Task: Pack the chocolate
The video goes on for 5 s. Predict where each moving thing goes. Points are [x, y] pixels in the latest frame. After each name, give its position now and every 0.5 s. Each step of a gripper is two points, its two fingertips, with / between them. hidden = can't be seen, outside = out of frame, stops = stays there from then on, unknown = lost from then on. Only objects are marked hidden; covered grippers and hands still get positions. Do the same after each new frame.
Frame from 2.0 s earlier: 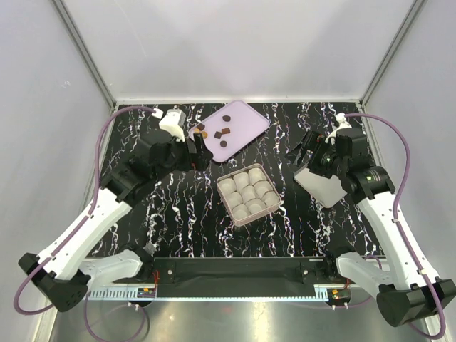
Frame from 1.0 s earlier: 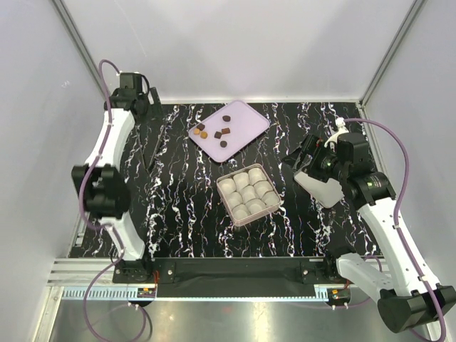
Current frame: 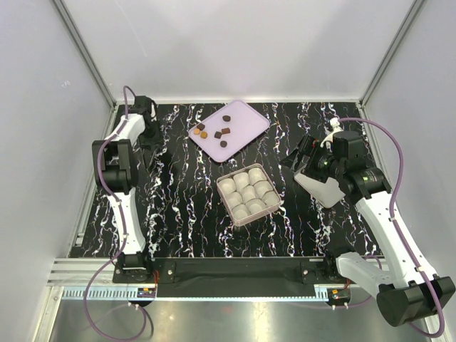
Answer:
metal tongs: [152, 149] [168, 162] [181, 175] [182, 179] [182, 180] [182, 180] [182, 180] [182, 180] [177, 175] [172, 167] [189, 155]
robot's left gripper: [151, 149]/[161, 147] [167, 164]/[168, 164] [182, 193]/[182, 193] [167, 196]/[191, 193] [162, 188]/[185, 182] [162, 189]/[185, 184] [163, 193]/[185, 188] [166, 193]/[185, 189] [165, 186]/[181, 183] [163, 174]/[178, 173] [184, 157]/[195, 158]
robot's right gripper: [282, 162]/[301, 170] [281, 163]/[300, 171] [279, 165]/[297, 173] [280, 166]/[298, 173] [282, 167]/[299, 174] [282, 167]/[300, 174] [282, 167]/[300, 174] [282, 167]/[300, 174] [283, 169]/[301, 176] [285, 172]/[305, 179] [285, 170]/[305, 179]

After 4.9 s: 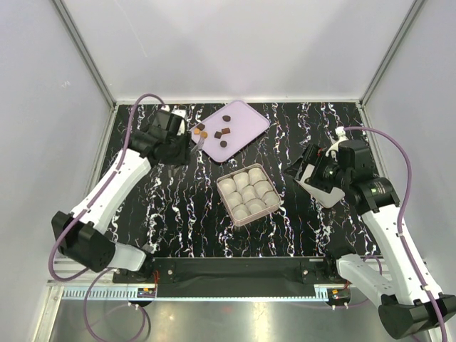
metal tongs: [187, 155] [201, 155] [214, 154] [214, 155] [213, 155] [224, 173] [233, 184] [238, 184] [229, 168] [207, 146] [211, 145]
round dark chocolate: [224, 144] [224, 144] [224, 144] hidden hidden hidden [252, 171] hidden hidden [256, 179] [256, 179]
robot's left gripper: [177, 160]/[189, 161] [200, 154]/[210, 156] [205, 156]/[215, 158] [207, 158]/[215, 160] [207, 158]/[214, 159] [217, 163]/[224, 166] [227, 188]/[234, 191] [230, 192]/[237, 195] [233, 179]/[243, 183] [199, 153]/[209, 154] [201, 152]/[211, 154]
robot's right gripper: [286, 171]/[305, 179] [286, 170]/[306, 177] [286, 169]/[306, 177] [286, 169]/[307, 176] [287, 169]/[307, 176] [291, 170]/[312, 178] [292, 170]/[314, 178] [293, 170]/[315, 178] [293, 170]/[315, 178] [292, 168]/[314, 175] [291, 166]/[313, 174]

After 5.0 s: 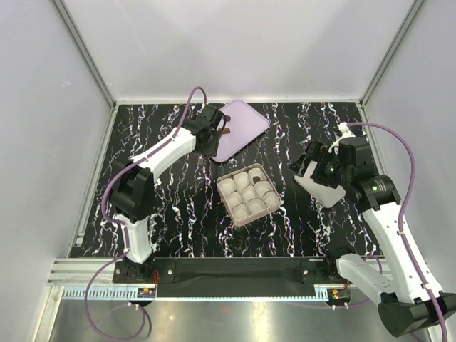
metal tongs: [211, 145] [211, 143] [210, 143] [210, 143] [228, 155] [232, 152] [232, 146] [233, 143] [233, 144] [224, 139] [223, 171]
square dark chocolate: hidden hidden hidden hidden [248, 138] [248, 138] [248, 138] [248, 138] [247, 135] [240, 127] [242, 161]
robot's left gripper: [201, 152]/[210, 154] [202, 150]/[212, 152] [204, 151]/[212, 152] [203, 150]/[210, 151] [223, 158]/[229, 160] [223, 150]/[232, 153] [226, 147]/[234, 151] [225, 145]/[234, 149] [228, 148]/[233, 150] [221, 143]/[226, 145] [217, 180]/[222, 183]

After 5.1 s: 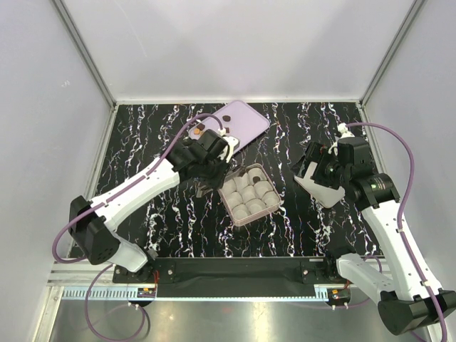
metal tongs: [222, 181] [224, 182] [227, 178] [229, 147] [215, 133] [217, 134] [219, 140] [217, 141] [217, 143] [220, 151] [210, 187]
square dark chocolate: [242, 172] [241, 176] [238, 182] stops
rectangular brown chocolate: [225, 130] [225, 130] [225, 130] hidden [225, 130] [226, 131] [228, 131] [229, 132] [231, 134] [238, 139] [229, 173]
robot's left gripper: [217, 183]/[222, 186] [219, 187]/[224, 190] [218, 182]/[227, 187] [215, 145]/[226, 149] [204, 134]/[216, 138] [207, 136]/[218, 140] [208, 145]/[217, 149] [209, 146]/[215, 149] [211, 147]/[215, 149] [213, 153]/[219, 155] [204, 192]/[209, 195]

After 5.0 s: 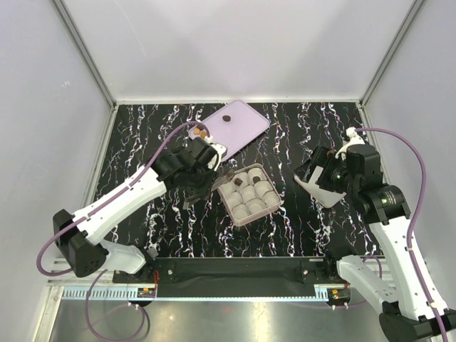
metal tongs: [209, 190] [208, 191] [213, 175] [219, 142] [219, 128] [221, 131] [220, 130] [221, 127] [232, 161] [240, 192] [243, 192]
rectangular brown chocolate: [229, 176] [226, 180] [224, 189] [224, 190] [224, 190] [224, 190] [224, 190] [224, 190] [224, 190] hidden hidden
oval dark chocolate: [227, 118] [227, 118] [227, 118] hidden hidden hidden hidden [233, 110] [254, 143] [265, 179] [265, 187]
robot's left gripper: [203, 192]/[209, 195] [200, 194]/[207, 197] [206, 174]/[216, 179] [209, 137]/[222, 141] [209, 131]/[221, 135] [211, 135]/[221, 137] [214, 133]/[220, 135] [214, 127]/[221, 129] [226, 164]/[232, 168] [232, 198]/[238, 202] [234, 200]/[240, 204]

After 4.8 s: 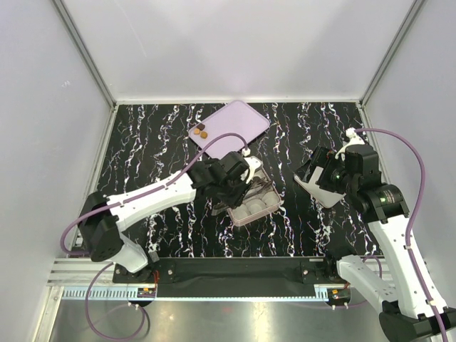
metal tongs: [242, 197] [245, 184] [222, 157] [200, 140] [198, 141] [198, 141] [198, 142] [198, 142] [203, 138] [221, 174] [227, 189]
round caramel-coloured chocolate: [204, 135] [204, 135] hidden hidden hidden hidden hidden hidden hidden [249, 167] [252, 177]
robot's left gripper: [234, 199]/[240, 204] [234, 192]/[242, 198] [215, 152]/[226, 156] [189, 146]/[201, 147] [191, 150]/[201, 151] [193, 150]/[202, 150] [193, 149]/[202, 150] [193, 151]/[200, 152] [199, 145]/[205, 146] [217, 178]/[223, 181] [220, 193]/[225, 197]

